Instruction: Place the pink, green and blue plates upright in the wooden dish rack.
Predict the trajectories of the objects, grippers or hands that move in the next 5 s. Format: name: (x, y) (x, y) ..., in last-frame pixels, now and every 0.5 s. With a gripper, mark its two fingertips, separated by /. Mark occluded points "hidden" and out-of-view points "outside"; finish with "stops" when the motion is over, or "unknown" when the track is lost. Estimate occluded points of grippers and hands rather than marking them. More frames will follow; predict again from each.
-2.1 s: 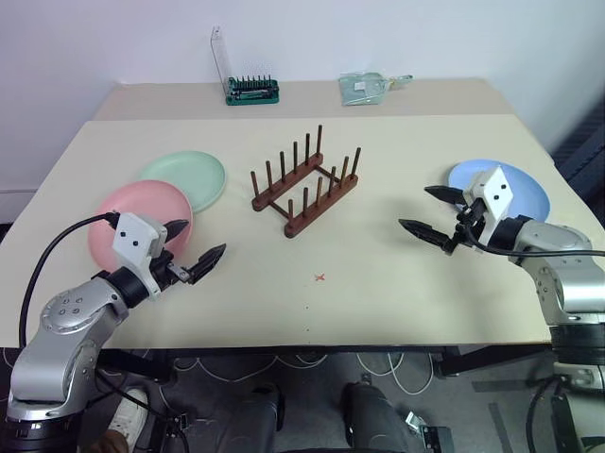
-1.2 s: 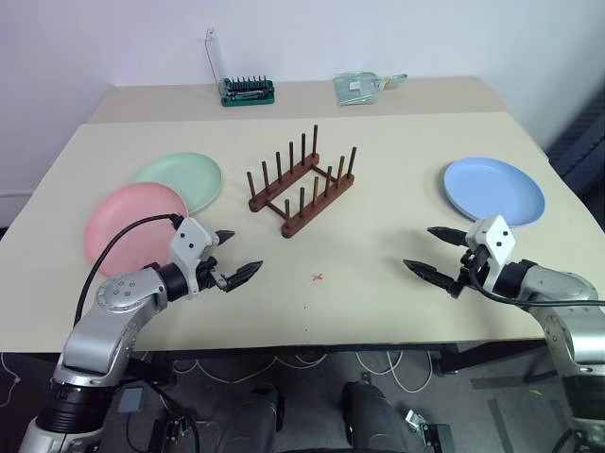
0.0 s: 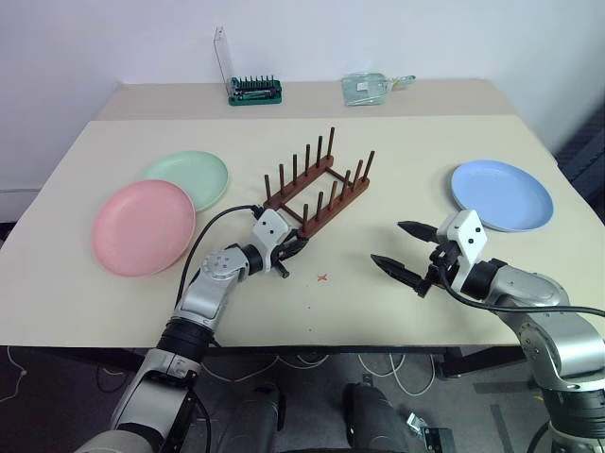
wooden dish rack: (318, 188) (353, 213) (367, 225) (366, 221) (363, 211) stops
pink plate: (141, 228) (141, 228) (141, 228) (141, 228) (141, 228) (141, 228) (141, 228) (140, 229) (146, 211) (191, 151) (264, 99)
green plate: (181, 183) (181, 183) (181, 183) (181, 183) (181, 183) (180, 183) (178, 184) (178, 184) (178, 184) hidden (166, 185)
left gripper: (300, 231)/(309, 240) (312, 244)/(321, 263) (311, 256)/(316, 275) (307, 265)/(309, 269) (314, 244)/(317, 248) (221, 225)/(241, 226) (105, 200)/(147, 198) (95, 235)/(102, 235) (101, 232)/(107, 234) (131, 159)/(138, 160) (172, 100)/(181, 98)
right gripper: (397, 223)/(371, 255) (413, 245)/(389, 279) (417, 261)/(402, 283) (410, 262)/(408, 267) (401, 239)/(399, 243) (392, 233)/(391, 238) (382, 226)/(380, 231) (373, 230)/(371, 235) (371, 220)/(369, 224) (342, 183)/(337, 202) (315, 152)/(308, 187)

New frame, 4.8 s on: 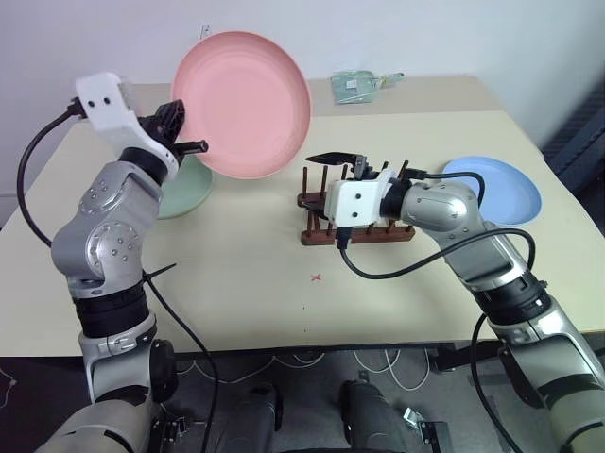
pink plate: (241, 105) (298, 91) (355, 77) (423, 96) (429, 142) (419, 174) (419, 175) (430, 177) (420, 175) (415, 174) (414, 174)
green plate: (166, 185) (166, 185) (166, 185) (166, 185) (166, 185) (166, 185) (168, 184) (174, 182) (177, 178) (243, 97) (305, 80)
left gripper: (177, 101)/(182, 102) (166, 98)/(180, 93) (155, 95)/(177, 84) (210, 171)/(230, 169) (233, 193)/(252, 195) (244, 199)/(263, 204) (223, 196)/(242, 200) (145, 188)/(156, 193) (143, 197)/(149, 201) (190, 105)/(195, 106) (242, 83)/(248, 84)
right gripper: (305, 159)/(298, 200) (330, 141)/(323, 166) (354, 123)/(348, 132) (427, 105)/(420, 108) (440, 125)/(434, 127) (435, 137)/(429, 139) (476, 90)/(436, 104) (355, 131)/(330, 183) (332, 147)/(311, 206) (314, 133)/(300, 191) (312, 126)/(305, 176)

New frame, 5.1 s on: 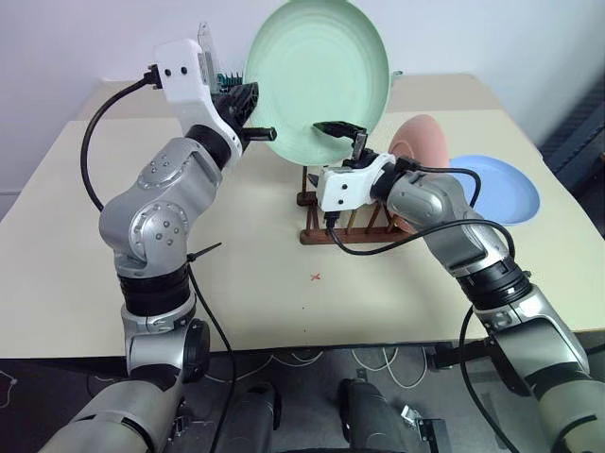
green plate: (317, 81) (302, 83) (337, 97) (363, 133) (371, 163) (366, 175) stops
blue plate: (489, 190) (489, 190) (489, 190) (489, 190) (489, 190) (489, 190) (489, 190) (488, 188) (521, 152) (501, 80) (356, 59)
left gripper: (252, 83)/(258, 84) (219, 74)/(252, 61) (229, 165)/(259, 175) (251, 226)/(278, 250) (261, 230)/(288, 256) (263, 230)/(289, 256) (285, 241)/(309, 271) (288, 244)/(313, 275) (291, 234)/(317, 264) (294, 230)/(320, 259) (289, 239)/(314, 267)
right gripper: (313, 125)/(307, 174) (307, 144)/(311, 156) (339, 138)/(336, 145) (363, 153)/(357, 155) (372, 161)/(366, 163) (392, 124)/(364, 143) (530, 117)/(480, 150) (501, 200)/(470, 225) (497, 182)/(492, 187) (476, 117)/(470, 121) (360, 74)/(352, 78)

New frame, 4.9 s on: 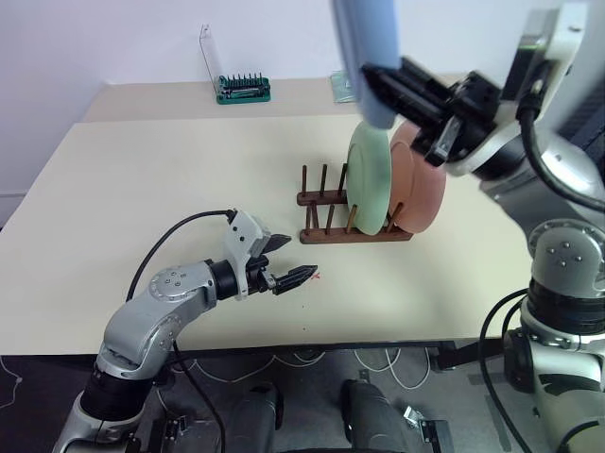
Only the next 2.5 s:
blue plate: (365, 42) (321, 124) (322, 157) (317, 176) stops
left gripper: (292, 238)/(318, 266) (274, 245)/(299, 273) (268, 250)/(293, 277) (269, 253)/(294, 281) (216, 239)/(244, 260) (205, 235)/(235, 251)
right gripper: (370, 64)/(361, 68) (323, 115)/(317, 117) (318, 127)/(311, 130) (352, 100)/(313, 128) (487, 161)/(453, 191) (474, 229)/(439, 249)

